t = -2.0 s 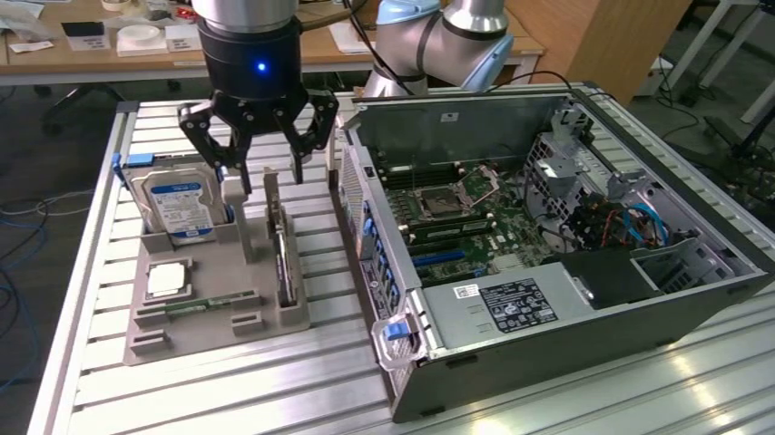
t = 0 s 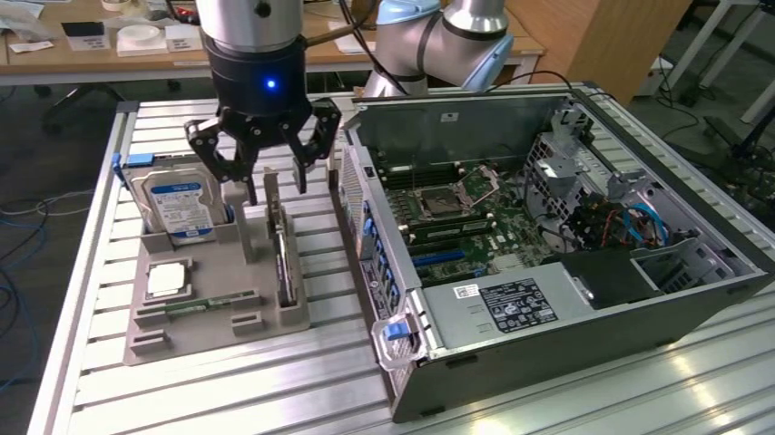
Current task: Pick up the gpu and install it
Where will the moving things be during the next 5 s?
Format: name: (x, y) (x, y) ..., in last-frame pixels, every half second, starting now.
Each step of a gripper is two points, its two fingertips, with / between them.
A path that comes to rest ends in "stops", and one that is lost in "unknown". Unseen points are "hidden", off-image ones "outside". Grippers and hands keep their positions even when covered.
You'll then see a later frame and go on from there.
gripper: (298, 191)/(254, 202) (299, 198)/(255, 207) (299, 203)/(255, 212) (299, 206)/(255, 215) (300, 211)/(256, 220) (300, 214)/(256, 223) (300, 217)/(257, 226) (300, 220)/(257, 230) (300, 224)/(258, 233) (300, 229)/(258, 237) (300, 234)/(258, 240)

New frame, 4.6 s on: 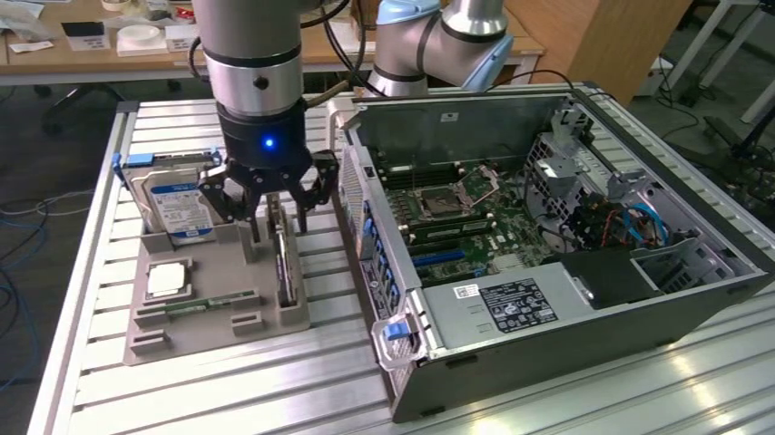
gripper: (300, 230)/(258, 238) (300, 234)/(258, 240) (300, 236)/(258, 242) (300, 239)/(259, 244) (301, 240)/(259, 246) (301, 243)/(259, 248) (301, 245)/(260, 250) (301, 247)/(260, 253) (300, 246)/(260, 251) (301, 249)/(261, 255) (300, 253)/(261, 259)

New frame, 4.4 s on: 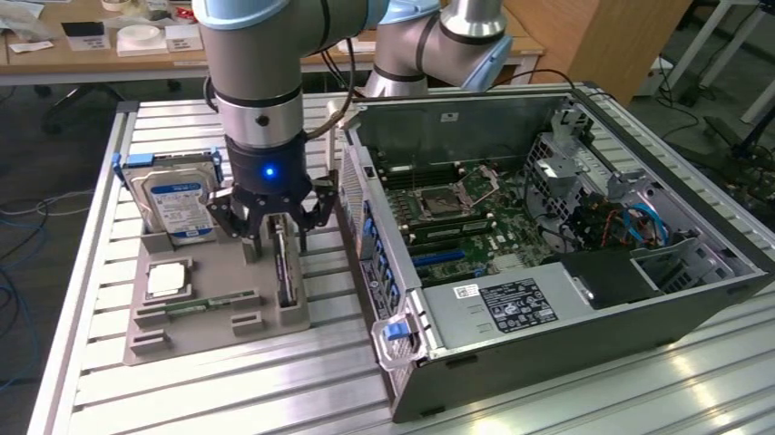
gripper: (301, 248)/(261, 254) (300, 253)/(261, 258) (301, 256)/(262, 262) (301, 258)/(262, 265) (301, 260)/(263, 267) (300, 262)/(263, 268) (297, 266)/(266, 271) stops

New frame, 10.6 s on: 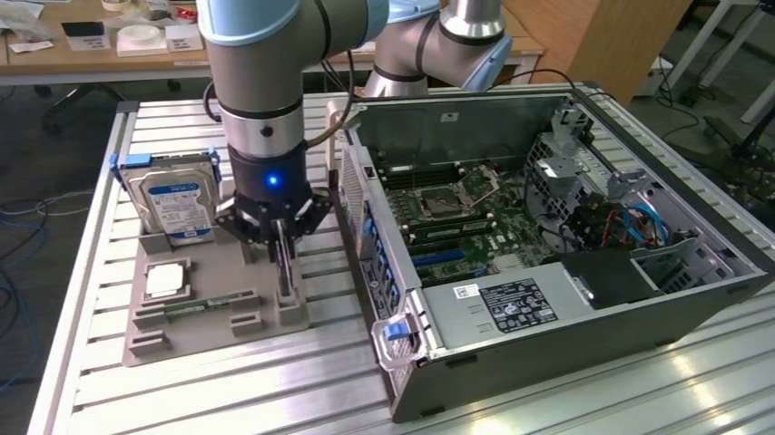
graphics card: (282, 250) (282, 249) (282, 247) (281, 245) (281, 243) (281, 241) (280, 238) (280, 235) (279, 232) (279, 228) (278, 224)
gripper: (288, 256)/(273, 258) (288, 254)/(273, 256) (288, 252)/(273, 254) (287, 249)/(272, 252) (287, 247)/(272, 249) (287, 245)/(271, 247) (286, 243)/(271, 245) (286, 238)/(270, 241) (285, 235)/(270, 237) (285, 231)/(269, 234) (284, 227)/(269, 229)

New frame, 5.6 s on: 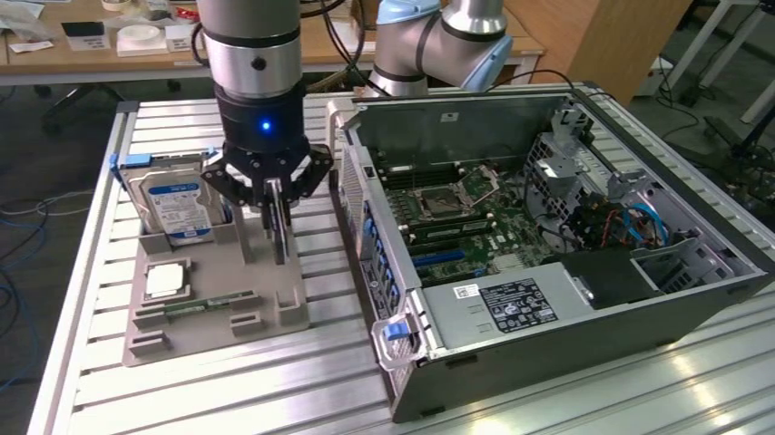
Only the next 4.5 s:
graphics card: (277, 219) (276, 214) (276, 209) (275, 204) (274, 200) (273, 195) (273, 191) (272, 186) (272, 182) (271, 177)
gripper: (284, 222)/(268, 224) (283, 217)/(267, 219) (283, 212)/(266, 214) (282, 206)/(265, 208) (282, 201)/(265, 203) (281, 197)/(264, 199) (280, 192)/(263, 194) (280, 187)/(263, 189) (279, 183)/(262, 185) (279, 178)/(261, 180)

